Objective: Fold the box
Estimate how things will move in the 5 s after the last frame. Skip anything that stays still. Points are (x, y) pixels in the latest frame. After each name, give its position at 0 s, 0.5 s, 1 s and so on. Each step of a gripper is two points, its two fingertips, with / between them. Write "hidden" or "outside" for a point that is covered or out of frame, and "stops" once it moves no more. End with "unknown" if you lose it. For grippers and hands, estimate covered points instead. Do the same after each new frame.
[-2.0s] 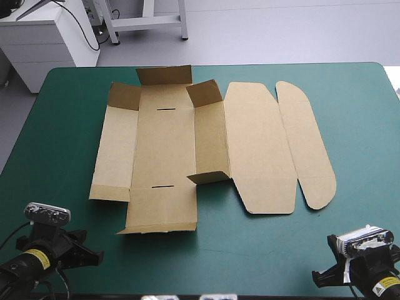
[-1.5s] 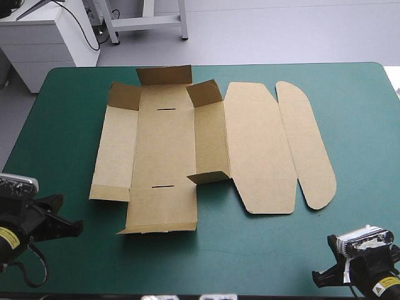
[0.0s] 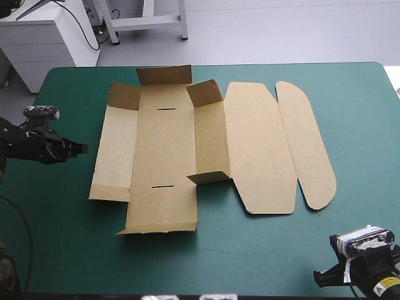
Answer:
brown cardboard box: (211, 150) (211, 150) (211, 150) (211, 150) (211, 150) (212, 150) (216, 149) (224, 149) (243, 155) (245, 169) (229, 192)
left gripper: (80, 148)/(79, 153) (90, 152)/(88, 160) (100, 156)/(96, 167) (111, 159)/(106, 171) (122, 160)/(117, 168) (120, 165)/(119, 168) (124, 158)/(122, 161) (132, 146)/(131, 149) (156, 115)/(155, 118) (176, 102)/(175, 104) (178, 118)/(177, 122)

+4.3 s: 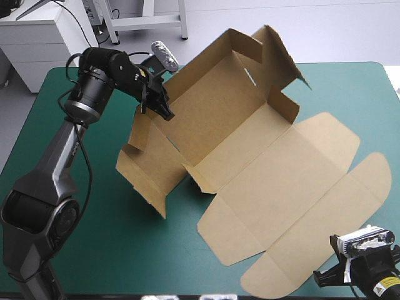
brown cardboard box: (254, 158) (232, 184) (224, 204) (219, 206) (216, 208) stops
left gripper: (171, 97)/(169, 99) (183, 109)/(182, 112) (170, 130)/(170, 135) (177, 129)/(177, 134) (183, 128)/(182, 133) (183, 127)/(181, 132) (180, 125)/(179, 130) stops
right gripper: (331, 239)/(335, 236) (331, 239)/(335, 236) (331, 239)/(335, 236) (331, 236)/(335, 234) (329, 230)/(334, 227) (324, 200)/(328, 196) (317, 146)/(320, 142) (305, 109)/(308, 105) (294, 116)/(296, 113) (288, 126)/(290, 122) (284, 131)/(286, 128)

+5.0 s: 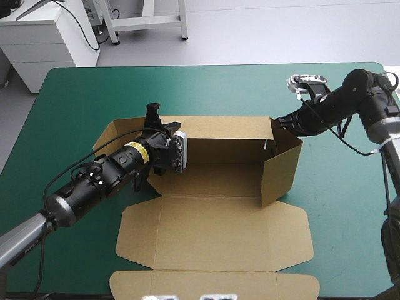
brown cardboard box: (213, 206) (212, 206) (212, 206) (212, 207) (211, 208) (211, 209) (211, 209) (211, 208) (215, 210) (218, 215) (219, 215)
left gripper: (181, 124)/(179, 129) (181, 124)/(179, 129) (181, 124)/(179, 129) (182, 127)/(180, 132) (183, 129)/(181, 134) (184, 131)/(182, 136) (184, 131)/(182, 136) (184, 131)/(183, 136) (188, 133)/(185, 153) (197, 140)/(192, 172) (199, 163)/(197, 176)
right gripper: (284, 131)/(286, 127) (280, 157)/(282, 153) (275, 168)/(277, 163) (267, 170)/(275, 162) (259, 172)/(272, 161) (252, 174)/(270, 160) (262, 167)/(268, 162) (265, 165)/(269, 162) stops

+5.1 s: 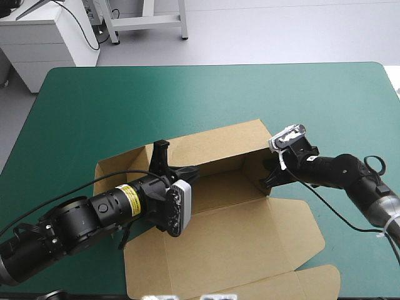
brown cardboard box: (219, 215) (219, 215) (219, 215) (218, 212) (218, 209) (220, 210) (228, 209) (229, 207) (227, 206) stops
left gripper: (199, 169)/(198, 176) (186, 161)/(186, 166) (130, 116)/(130, 119) (105, 112)/(105, 116) (79, 107)/(79, 112) (76, 107)/(75, 112) stops
right gripper: (263, 164)/(267, 161) (263, 164)/(267, 161) (263, 164)/(267, 161) (270, 166)/(274, 163) (276, 168)/(281, 165) (276, 164)/(281, 161) (272, 149)/(277, 148) (266, 145)/(271, 143) (265, 149)/(276, 146) (265, 150)/(279, 146) (269, 145)/(280, 142)

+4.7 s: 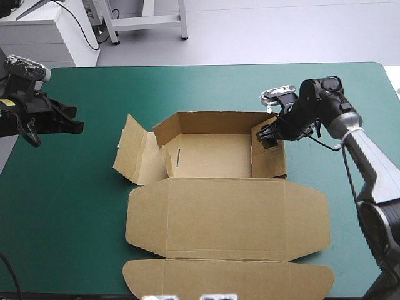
brown cardboard box: (224, 206) (224, 206) (224, 206) (224, 206) (227, 209) (242, 193) (251, 178) (249, 168) (245, 166) (242, 162) (245, 160)
left gripper: (77, 109)/(76, 114) (77, 109)/(76, 114) (77, 109)/(76, 114) (77, 109)/(76, 114) (77, 109)/(76, 114) (71, 113)/(70, 118) (76, 121)/(75, 125) (108, 128)/(107, 132) (138, 121)/(138, 125) (153, 112)/(152, 116) (161, 108)/(161, 112)
right gripper: (266, 148)/(277, 145) (270, 144)/(282, 141) (273, 149)/(284, 147) (276, 155)/(286, 152) (277, 154)/(282, 152) (292, 134)/(297, 133) (309, 117)/(314, 115) (322, 108)/(327, 106) (319, 107)/(323, 105) (315, 104)/(319, 102) (306, 103)/(311, 101)

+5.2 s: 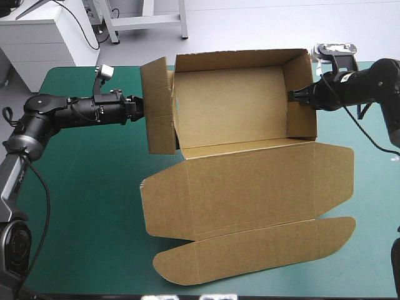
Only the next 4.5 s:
brown cardboard box: (244, 160) (241, 160) (242, 157) (239, 157) (232, 153) (225, 149) (224, 152) (231, 169) (232, 170) (230, 167)
left gripper: (163, 106)/(163, 109) (166, 99)/(166, 104) (172, 101)/(172, 106) (183, 101)/(183, 106) (189, 103)/(188, 108) (173, 92)/(165, 93) (167, 95)/(161, 96) (173, 108)/(167, 110) (171, 113)/(164, 115) (173, 113)/(154, 113)
right gripper: (301, 103)/(305, 101) (291, 99)/(296, 98) (293, 98)/(297, 96) (293, 97)/(297, 96) (283, 94)/(288, 93) (279, 93)/(284, 91) (278, 96)/(282, 94) (280, 110)/(284, 108) (275, 107)/(279, 105) (270, 103)/(274, 101)

